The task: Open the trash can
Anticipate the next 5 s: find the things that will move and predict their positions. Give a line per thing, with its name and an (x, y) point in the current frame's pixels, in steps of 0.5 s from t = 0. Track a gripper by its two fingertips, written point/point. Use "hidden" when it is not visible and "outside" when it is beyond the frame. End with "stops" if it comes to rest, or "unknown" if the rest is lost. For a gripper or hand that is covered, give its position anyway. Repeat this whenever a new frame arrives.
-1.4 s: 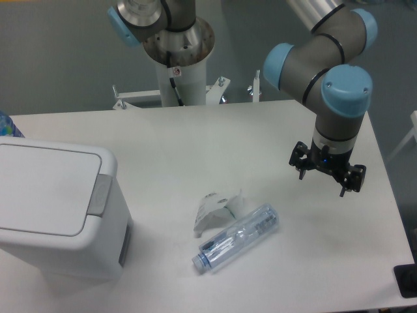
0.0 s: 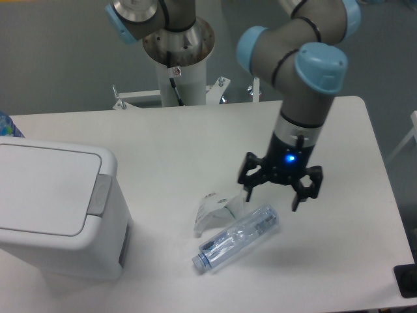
white trash can lid: (44, 189) (44, 189) (44, 189) (44, 189) (44, 189) (44, 189) (44, 189) (44, 189) (17, 172) (3, 163) (3, 163)
gripper: (291, 208)/(249, 199) (246, 205)/(200, 200) (185, 207)/(133, 192) (157, 203)/(107, 186) (153, 219)/(104, 202) (154, 218)/(105, 202) (154, 218)/(106, 203) (155, 218)/(106, 203) (155, 218)/(106, 203) (154, 216)/(104, 201) (180, 216)/(128, 203)

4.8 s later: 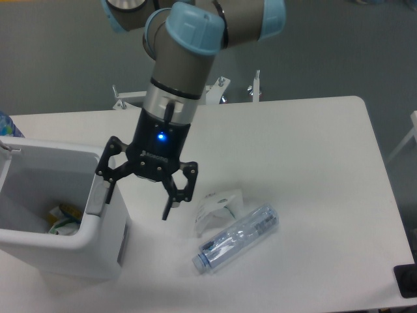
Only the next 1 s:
gripper: (158, 216)/(107, 201) (243, 212)/(193, 203) (315, 199)/(272, 194)

